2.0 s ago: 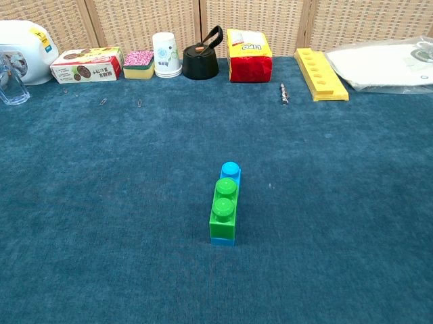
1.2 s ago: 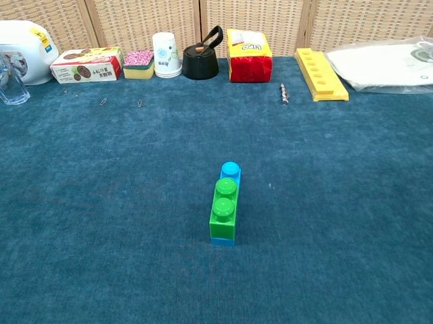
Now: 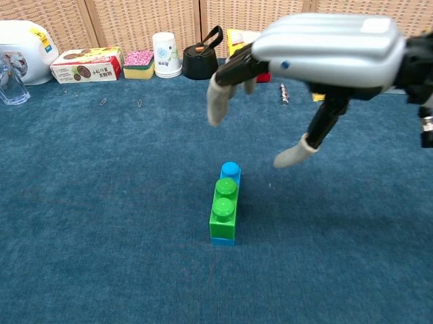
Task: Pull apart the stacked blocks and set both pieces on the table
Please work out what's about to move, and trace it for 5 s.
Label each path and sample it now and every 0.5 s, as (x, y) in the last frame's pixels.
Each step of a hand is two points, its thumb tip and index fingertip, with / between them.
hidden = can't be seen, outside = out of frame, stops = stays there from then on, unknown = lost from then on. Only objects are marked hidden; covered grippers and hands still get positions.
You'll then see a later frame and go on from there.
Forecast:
green two-stud block: (224, 209) (224, 209) (224, 209) (224, 209) (230, 210) (232, 187) (263, 101) (327, 26) (336, 3) (327, 4) (327, 8)
blue four-stud block: (227, 204) (227, 204) (227, 204) (227, 204) (229, 205) (226, 191) (255, 126) (296, 51) (294, 30) (285, 31) (285, 36)
left robot hand: outside outside outside outside outside outside outside (55, 100)/(92, 28) (167, 75)/(185, 23) (214, 82)/(233, 41) (246, 67)/(265, 30)
right robot hand: (275, 163)/(214, 124) (258, 200)/(194, 179) (248, 218)/(187, 205) (250, 216)/(192, 205) (243, 224)/(210, 211) (236, 210)/(216, 187) (255, 131)/(249, 87) (300, 18)/(321, 7) (311, 0)/(328, 0) (302, 0)/(320, 0) (300, 0)/(318, 0)

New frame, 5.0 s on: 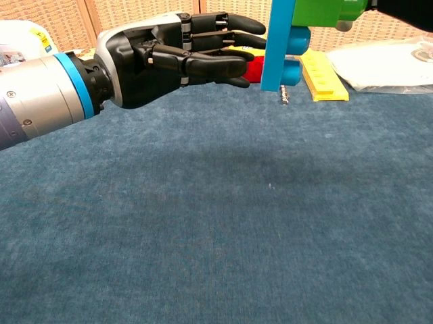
green two-stud block: (327, 8) (323, 11) (326, 12) (326, 11) (328, 7) hidden (370, 57) (363, 115) (347, 161) (354, 165) (354, 165)
blue four-stud block: (285, 36) (280, 40) (283, 40) (283, 39) (268, 31) (240, 19) (147, 16) (55, 31) (26, 49) (46, 70) (126, 101)
left robot hand: (246, 67)/(265, 30) (267, 49)/(278, 15) (276, 51)/(277, 25) (281, 47)/(278, 23) (265, 30)/(261, 9) (233, 7)/(230, 0) (135, 3)/(133, 0) (41, 45)/(35, 14) (7, 73)/(16, 11) (26, 86)/(51, 45) (112, 112)/(124, 83)
right robot hand: (300, 0)/(318, 0) (296, 0)/(315, 0) (297, 0)/(316, 0) (298, 0)/(316, 0) (298, 0)/(316, 0) (316, 0)/(333, 0) (339, 45)/(346, 22) (357, 136)/(350, 105) (349, 172)/(335, 147) (355, 151)/(316, 110) (391, 111)/(353, 61)

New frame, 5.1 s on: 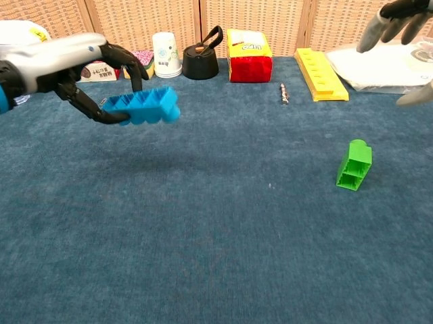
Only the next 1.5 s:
blue four-stud block: (142, 107) (169, 164) (173, 165) (173, 165)
left robot hand: (129, 117)/(138, 90) (130, 134)/(163, 53) outside outside
right robot hand: (398, 103)/(360, 51) (413, 84)/(381, 33) outside outside

